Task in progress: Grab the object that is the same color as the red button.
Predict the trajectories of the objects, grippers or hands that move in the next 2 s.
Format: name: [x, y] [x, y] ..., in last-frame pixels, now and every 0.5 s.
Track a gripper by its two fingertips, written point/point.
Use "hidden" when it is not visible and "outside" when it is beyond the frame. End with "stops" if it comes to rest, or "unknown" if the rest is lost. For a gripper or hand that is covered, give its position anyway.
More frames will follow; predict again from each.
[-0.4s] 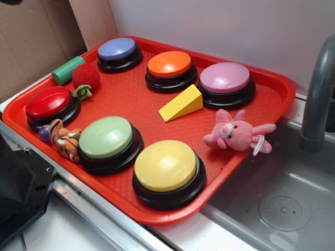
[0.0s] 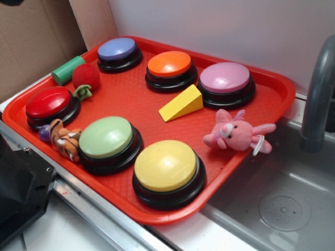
robot's right gripper: outside/[18, 3] [18, 18]/[53, 24] [47, 46]/[85, 44] [68, 66]/[102, 61] [72, 86]/[105, 81]

